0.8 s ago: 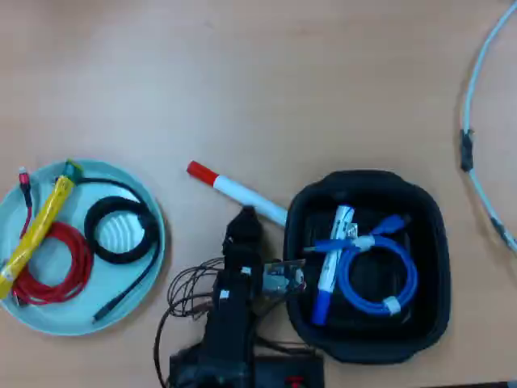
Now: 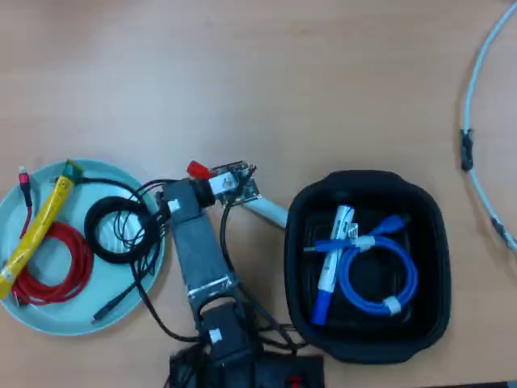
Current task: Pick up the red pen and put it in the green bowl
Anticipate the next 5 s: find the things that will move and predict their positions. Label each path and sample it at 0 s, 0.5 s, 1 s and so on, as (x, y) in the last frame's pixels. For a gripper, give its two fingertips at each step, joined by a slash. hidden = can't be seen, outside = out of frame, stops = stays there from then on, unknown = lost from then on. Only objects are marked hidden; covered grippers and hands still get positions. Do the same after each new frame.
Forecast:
white marker pen with red cap: (241, 194) (241, 194) (241, 194) (241, 194) (241, 194) (241, 194) (241, 194) (241, 192) (221, 191) (171, 191) (103, 216)
gripper: (188, 201)/(191, 226) (182, 173)/(182, 201) (215, 188)/(203, 208) (233, 201)/(218, 218) (238, 208)/(223, 224) (236, 201)/(224, 220) (234, 200)/(222, 218) (227, 204)/(222, 213) (208, 202)/(206, 204) (172, 185)/(172, 188) (86, 218)/(88, 221)

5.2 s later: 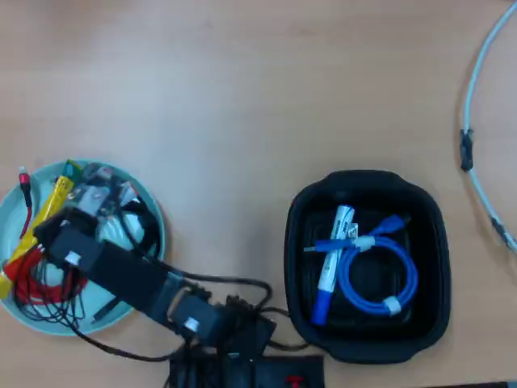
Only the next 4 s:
white marker pen with red cap: (70, 232) (84, 256) (79, 264) (88, 273) (95, 280) (95, 286) stops
gripper: (53, 233)/(55, 236) (67, 256)/(69, 258) (59, 259)/(62, 261) (51, 253)/(81, 278) (76, 215)/(99, 248) (170, 167)/(166, 204) (202, 196)/(206, 229) (211, 212)/(215, 246) (209, 216)/(214, 249)

